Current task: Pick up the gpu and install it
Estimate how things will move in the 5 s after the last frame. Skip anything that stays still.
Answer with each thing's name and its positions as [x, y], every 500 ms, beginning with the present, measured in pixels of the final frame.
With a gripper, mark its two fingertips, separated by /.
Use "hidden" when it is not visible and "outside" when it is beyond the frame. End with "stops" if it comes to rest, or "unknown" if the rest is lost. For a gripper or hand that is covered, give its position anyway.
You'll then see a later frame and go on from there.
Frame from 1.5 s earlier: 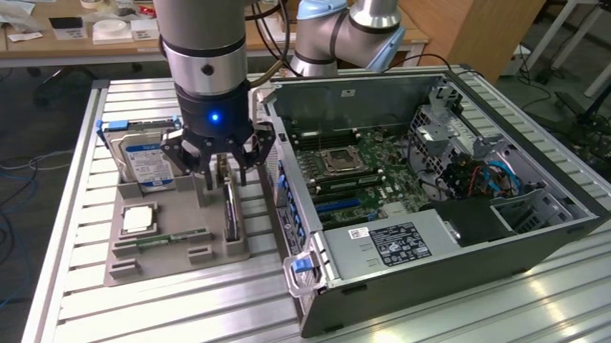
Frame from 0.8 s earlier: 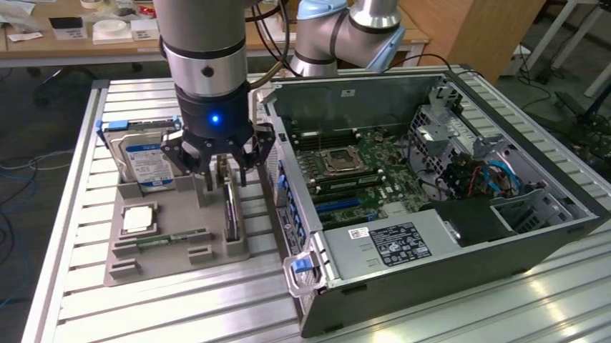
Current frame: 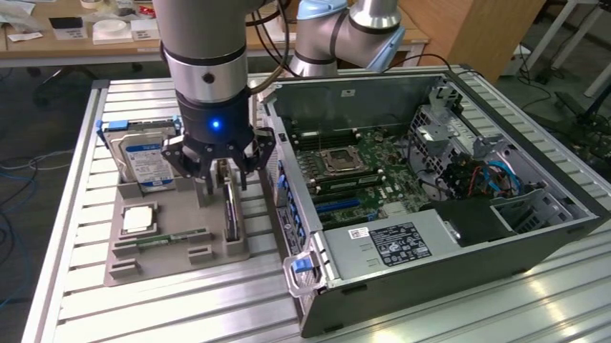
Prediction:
gripper: [242, 187]/[212, 190] [242, 189]/[212, 192] [242, 189]/[212, 192] [242, 192]/[213, 195] [243, 196]/[213, 199] [242, 194]/[213, 197] [241, 193]/[213, 196] [241, 195]/[213, 198] stops

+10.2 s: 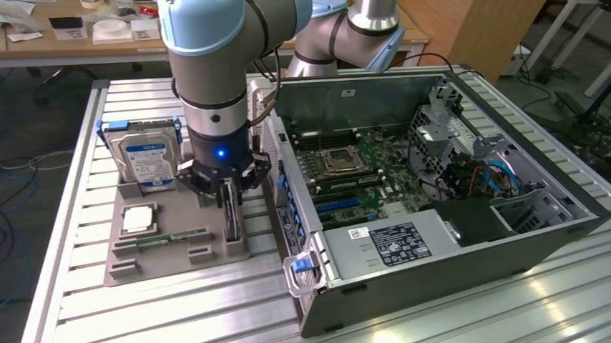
gripper: [239, 203]/[221, 205] [239, 203]/[221, 205] [236, 203]/[224, 204] [235, 203]/[225, 204] [235, 203]/[225, 204] [235, 203]/[224, 204] [235, 203]/[224, 204] [235, 202]/[224, 204] [235, 200]/[224, 201] [234, 195]/[223, 197] [234, 190]/[223, 192]

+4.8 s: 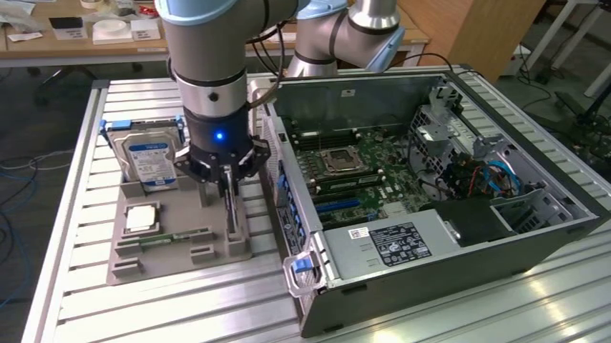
graphics card: [229, 188] [228, 183] [228, 179] [227, 176] [227, 175] [227, 172] [227, 168] [226, 162] [226, 155] [225, 148] [224, 141]
gripper: [234, 192]/[223, 194] [233, 187]/[222, 189] [233, 182]/[222, 183] [233, 180]/[222, 181] [233, 180]/[221, 181] [233, 178]/[221, 179] [232, 172]/[221, 173] [232, 166]/[220, 167] [231, 160]/[219, 161] [230, 153]/[218, 154] [230, 145]/[217, 146]

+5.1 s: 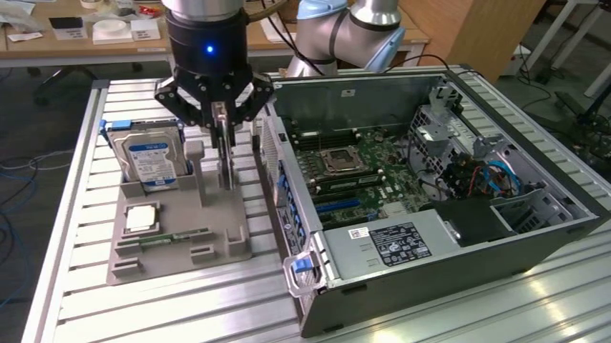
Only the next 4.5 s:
graphics card: [224, 139] [224, 133] [223, 126] [222, 121] [221, 117] [221, 114] [222, 112] [225, 111] [228, 111] [237, 110]
gripper: [230, 144]/[217, 145] [229, 136]/[216, 137] [228, 129]/[215, 130] [228, 124]/[215, 125] [228, 120]/[214, 121] [227, 117]/[214, 118] [227, 116]/[213, 116] [228, 115]/[214, 116] [233, 115]/[219, 116] [242, 114]/[229, 115]

